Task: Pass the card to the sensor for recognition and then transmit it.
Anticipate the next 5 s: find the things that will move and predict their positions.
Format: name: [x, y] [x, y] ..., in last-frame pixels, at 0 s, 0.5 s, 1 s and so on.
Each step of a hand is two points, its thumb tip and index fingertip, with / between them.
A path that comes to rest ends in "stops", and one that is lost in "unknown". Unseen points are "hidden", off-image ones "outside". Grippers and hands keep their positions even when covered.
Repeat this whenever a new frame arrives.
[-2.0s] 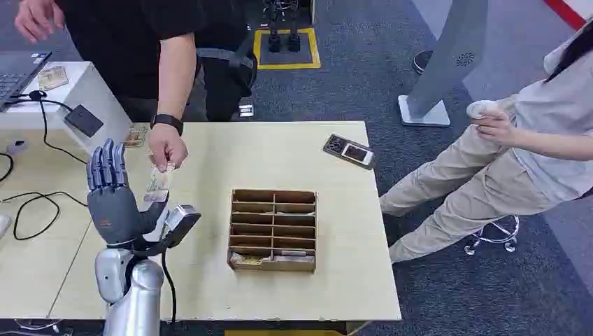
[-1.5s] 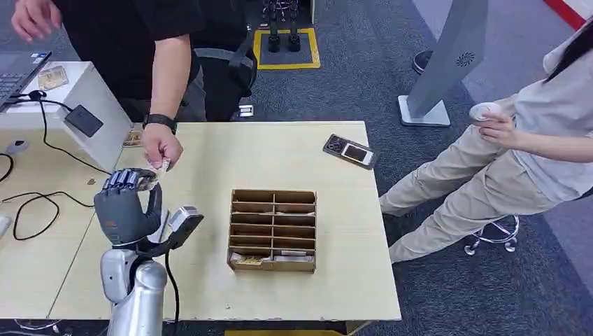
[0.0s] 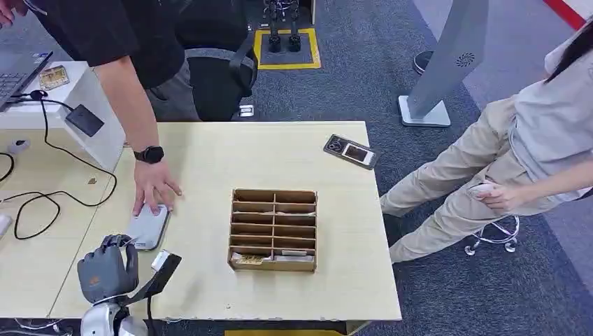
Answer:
pale printed card: [125, 245] [127, 247] [129, 248] [128, 245] [127, 249] [156, 245] [172, 236] [170, 220] [165, 197] [167, 157] [181, 131]
light grey card reader: [147, 226] [146, 225] [145, 223] [157, 231] [161, 240] [163, 240] [165, 240] [166, 237] [167, 233] stops
white handheld device: [484, 190] [485, 182] [487, 173] [483, 170] [475, 180] [472, 180] [474, 177] [509, 135] [540, 90] [526, 78] [535, 77]
robot hand: [131, 245]/[128, 239] [134, 247]/[131, 240] [138, 249]/[133, 242] [132, 244]/[129, 239] [136, 246]/[133, 239] [158, 248]/[155, 241] [175, 243]/[173, 236] [169, 228]/[164, 220] [160, 205]/[153, 197] [170, 164]/[158, 159] [183, 150]/[162, 154]
standing person's left hand: [24, 13]/[12, 20] [36, 12]/[27, 20] [49, 11]/[42, 20] [53, 12]/[48, 22] [56, 14]/[50, 24] [59, 16]/[53, 25] [65, 19]/[59, 27] [62, 18]/[56, 26] [56, 16]/[50, 25] [53, 14]/[46, 22] [56, 10]/[51, 18]
standing person's right hand: [135, 213]/[156, 213] [134, 213]/[155, 211] [134, 213]/[154, 210] [145, 223]/[167, 219] [149, 225]/[170, 226] [149, 224]/[171, 227] [151, 224]/[172, 227] [155, 215]/[177, 219] [162, 196]/[181, 200] [179, 147]/[178, 158] [186, 125]/[182, 136]
seated person's hand: [484, 182]/[477, 196] [484, 178]/[480, 190] [485, 175]/[482, 183] [481, 173]/[480, 181] [472, 182]/[471, 189] [472, 179]/[468, 187] [477, 170]/[470, 183] [519, 127]/[501, 138] [556, 83]/[528, 91] [543, 68]/[514, 82] [549, 69]/[521, 85]

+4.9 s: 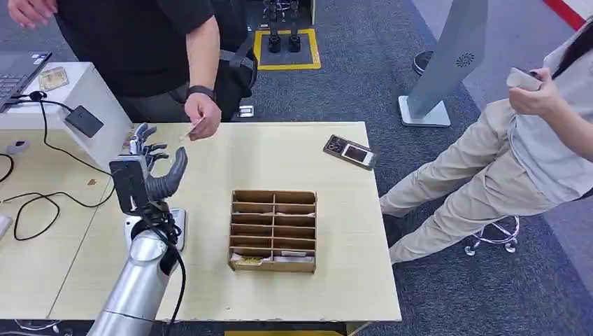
pale printed card: [193, 129] [134, 138] stops
brown slotted card organizer: [272, 230] [272, 230] [272, 230] [272, 230] [272, 229] [276, 227] [282, 226] [288, 227] [294, 228] [293, 226] [290, 223]
yellow printed card: [248, 260] [248, 260] [248, 260] [248, 260] [248, 259] [251, 256] [257, 255] [262, 255] [267, 256] [265, 253] [262, 249]
white handheld device: [524, 80] [575, 66] [580, 73] [581, 79] [548, 90] [525, 96] [521, 99] [520, 102] [519, 105] [519, 108] [520, 111]
robot hand: [182, 149]/[167, 154] [190, 157]/[145, 151] [197, 196]/[174, 156] [217, 243]/[211, 168] [259, 277]/[264, 204] [274, 270]/[289, 214] [276, 264]/[289, 211] [274, 263]/[282, 211] [273, 263]/[275, 211] [268, 261]/[263, 210] [262, 258]/[250, 209]
standing person's left hand: [56, 10]/[50, 19] [59, 8]/[54, 16] [57, 8]/[52, 16] [60, 9]/[56, 17] [78, 12]/[75, 22] stops
standing person's right hand: [198, 124]/[192, 136] [135, 130]/[145, 137] [161, 144]/[171, 151] [199, 165]/[210, 173] [228, 185]/[242, 193] [232, 187]/[245, 189] [241, 188]/[252, 188] [247, 189]/[258, 188] [253, 189]/[265, 188] [253, 187]/[264, 186] [251, 185]/[261, 182]
seated person's hand: [539, 71]/[511, 89] [587, 65]/[562, 68] [586, 67]/[567, 76] [585, 72]/[569, 79] [551, 85]/[538, 87] [521, 89]/[514, 99] [515, 92]/[510, 102] [514, 95]/[508, 106] [513, 99]/[507, 111] [513, 103]/[507, 114] [514, 107]/[507, 117]

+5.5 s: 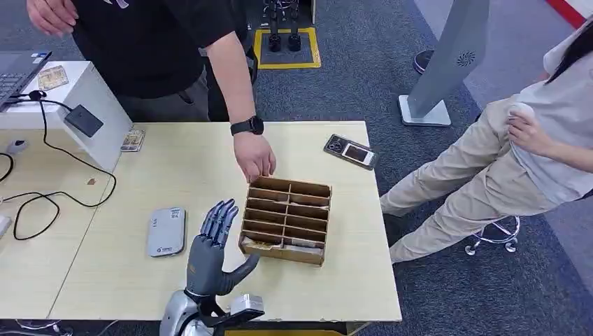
yellow printed card: [258, 245] [258, 245] [258, 246] [257, 247] [257, 248] [259, 249] [258, 251] [257, 253] [258, 255] [245, 229] [214, 166]
white handheld device: [521, 113] [514, 118] [506, 123] [499, 123] [496, 121] [494, 118] [491, 115] [493, 113] [508, 102] [519, 77] [502, 50]
robot hand: [257, 255]/[237, 208] [257, 259]/[243, 213] [257, 263]/[248, 219] [254, 258]/[252, 239] [261, 267]/[261, 235] [270, 277]/[269, 229] [265, 265]/[266, 242] [264, 255]/[265, 249] [266, 255]/[269, 249] [246, 229]/[248, 223] [199, 160]/[197, 156]
standing person's right hand: [249, 182]/[258, 179] [247, 182]/[255, 180] [244, 182]/[253, 181] [244, 183]/[251, 182] [244, 183]/[251, 182] [245, 185]/[253, 184] [248, 186]/[256, 185] [243, 187]/[252, 190] [237, 188]/[246, 197] [228, 181]/[243, 196] [210, 162]/[235, 188]
seated person's hand: [514, 111]/[508, 121] [508, 117]/[501, 126] [501, 122]/[495, 131] [493, 122]/[488, 130] [489, 118]/[485, 127] [487, 116]/[483, 125] [485, 113]/[482, 122] [486, 112]/[483, 121] [508, 103]/[497, 108] [532, 76]/[508, 79] [515, 46]/[489, 50]

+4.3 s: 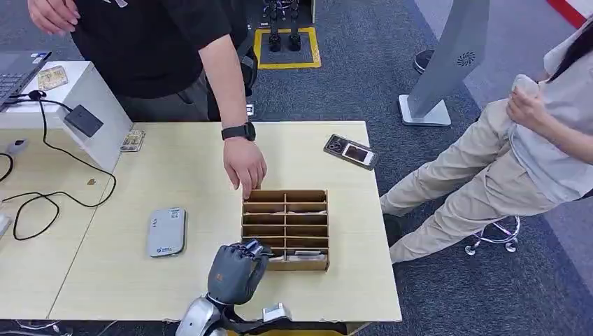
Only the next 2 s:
yellow printed card: [258, 254] [226, 191] [202, 131] [211, 105] [225, 110]
white handheld device: [525, 87] [508, 60] [489, 40] [486, 47] [511, 54]
robot hand: [265, 256]/[269, 250] [218, 188]/[218, 183] [184, 125]/[180, 120] [200, 104]/[193, 100] [216, 110]/[204, 113]
standing person's right hand: [235, 188]/[246, 199] [217, 170]/[238, 191] [206, 139]/[228, 165] [219, 97]/[221, 110] [222, 110]/[229, 115]
seated person's hand: [538, 88]/[515, 90] [522, 58]/[497, 62] [503, 34]/[476, 40] [501, 41]/[472, 48] [529, 50]/[496, 54]

